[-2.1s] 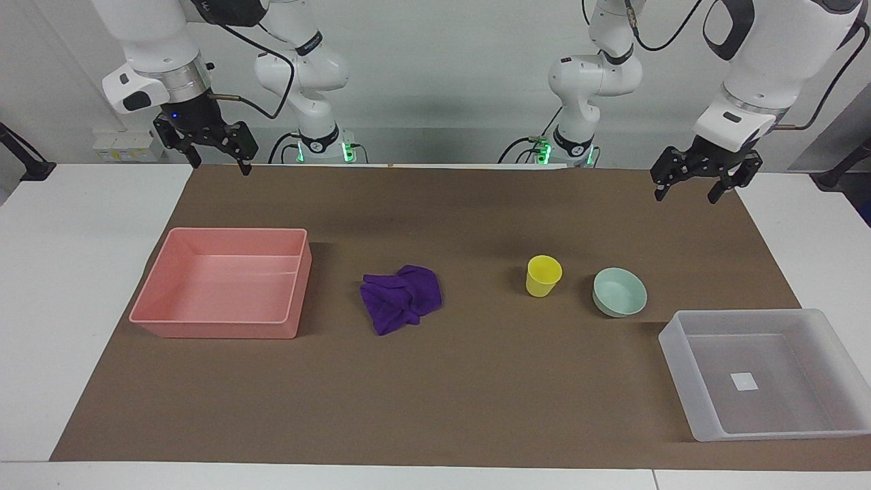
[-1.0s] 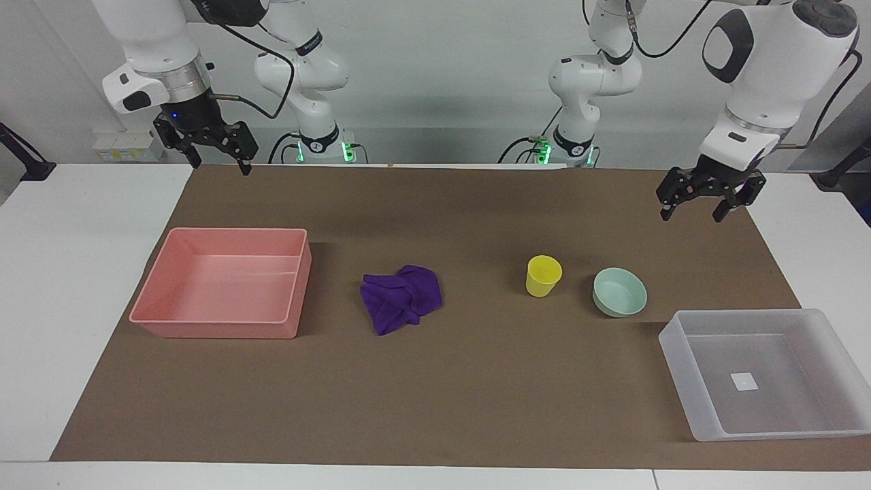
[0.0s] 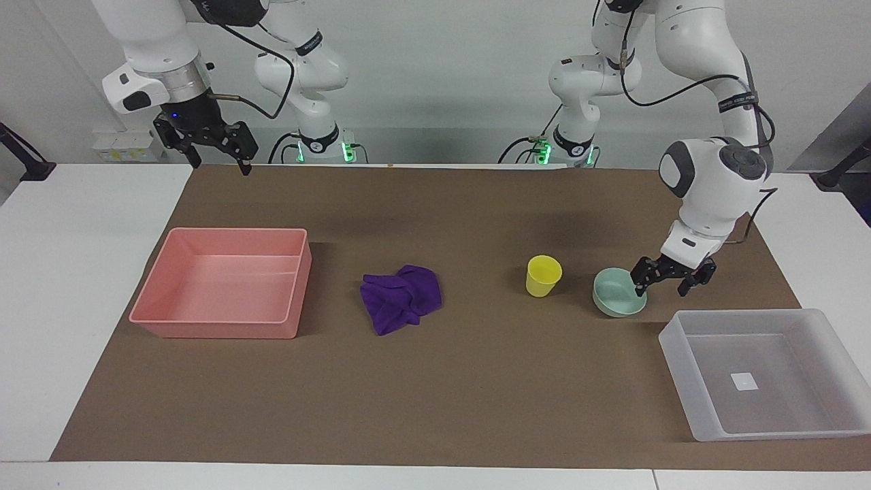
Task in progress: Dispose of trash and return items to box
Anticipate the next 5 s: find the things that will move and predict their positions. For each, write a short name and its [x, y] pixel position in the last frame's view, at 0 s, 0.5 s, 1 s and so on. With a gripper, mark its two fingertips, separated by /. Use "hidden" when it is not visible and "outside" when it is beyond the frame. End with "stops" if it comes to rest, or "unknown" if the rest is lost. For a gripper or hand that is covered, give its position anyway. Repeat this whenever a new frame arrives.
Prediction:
mint green bowl: [619, 293] [619, 293] [622, 296] [643, 301] [678, 303] [747, 356] [765, 385] [759, 388] stops
purple cloth: [400, 298] [400, 298] [400, 298] [400, 298] [400, 298] [400, 298] [400, 298] [395, 293] [378, 268] [324, 239] [232, 238]
robot's left gripper: [640, 295]/[679, 295] [627, 302]/[662, 302] [641, 305]/[649, 304] [662, 291]/[663, 291] [706, 300]/[707, 300] [774, 351]/[775, 351] [789, 378]/[790, 378] [780, 380]/[781, 380] [771, 378]/[797, 372] [709, 317]/[754, 317] [608, 274]/[651, 278]
robot's right gripper: [199, 165]/[246, 171] [199, 165]/[246, 171] [199, 165]/[246, 171] [233, 188]/[280, 189] [321, 255]/[365, 251] [371, 293]/[409, 287] [381, 301]/[412, 296] [393, 298]/[395, 298] [377, 263]/[380, 263] [313, 223]/[316, 223] [216, 228]/[219, 229]

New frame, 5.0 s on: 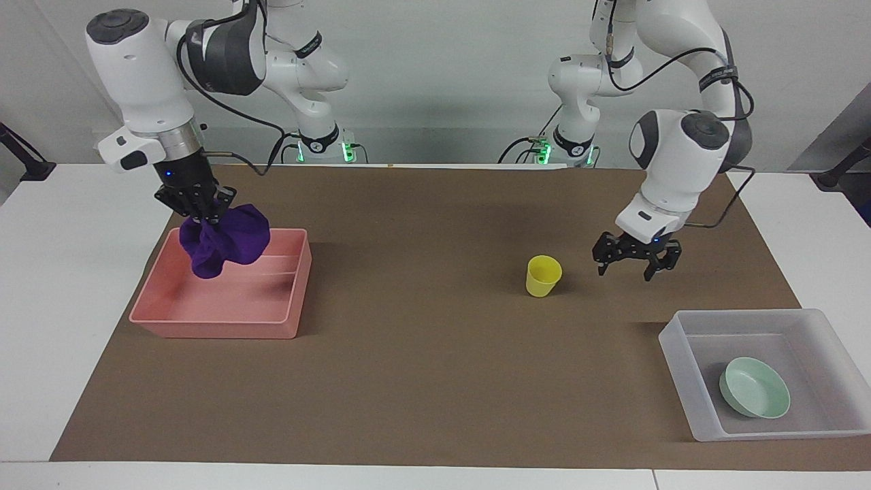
purple cloth: [225, 238] [231, 270] [238, 277] stops
yellow cup: [543, 276] [543, 276] [548, 277] [577, 283] [671, 305] [735, 340] [760, 365] [754, 373] stops
robot's left gripper: [600, 274]/[643, 279] [553, 275]/[587, 280] [550, 279]/[558, 280] [587, 283]/[588, 284] [687, 304]/[689, 304] [760, 336]/[761, 336] [776, 369]/[777, 369] [767, 368]/[770, 368] [763, 362]/[794, 358] [706, 303]/[757, 307] [651, 226]/[701, 233]
robot's right gripper: [212, 231]/[215, 231] [220, 265]/[222, 265] [228, 276]/[234, 276] [209, 271]/[246, 272] [229, 248]/[271, 252] [215, 205]/[261, 210] [195, 160]/[243, 166] [189, 158]/[238, 162] [194, 164]/[242, 168] stops

